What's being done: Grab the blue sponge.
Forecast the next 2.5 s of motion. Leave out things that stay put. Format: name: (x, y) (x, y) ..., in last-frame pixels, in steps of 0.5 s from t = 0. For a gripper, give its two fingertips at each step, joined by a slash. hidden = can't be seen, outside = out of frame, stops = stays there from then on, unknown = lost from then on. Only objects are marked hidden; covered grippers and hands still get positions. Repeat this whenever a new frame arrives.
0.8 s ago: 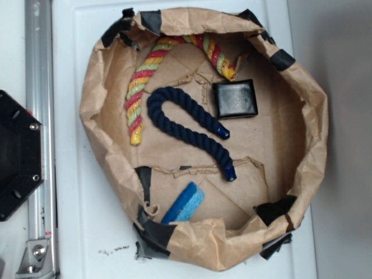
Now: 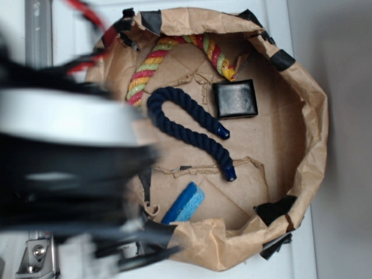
blue sponge: (182, 208) (182, 208) (182, 208) (182, 200) (171, 171) (160, 142)
black robot gripper: outside (174, 136)/(182, 185) (173, 189)/(203, 221) (176, 190)/(196, 208) (174, 159)/(187, 180) (172, 127)/(178, 152)

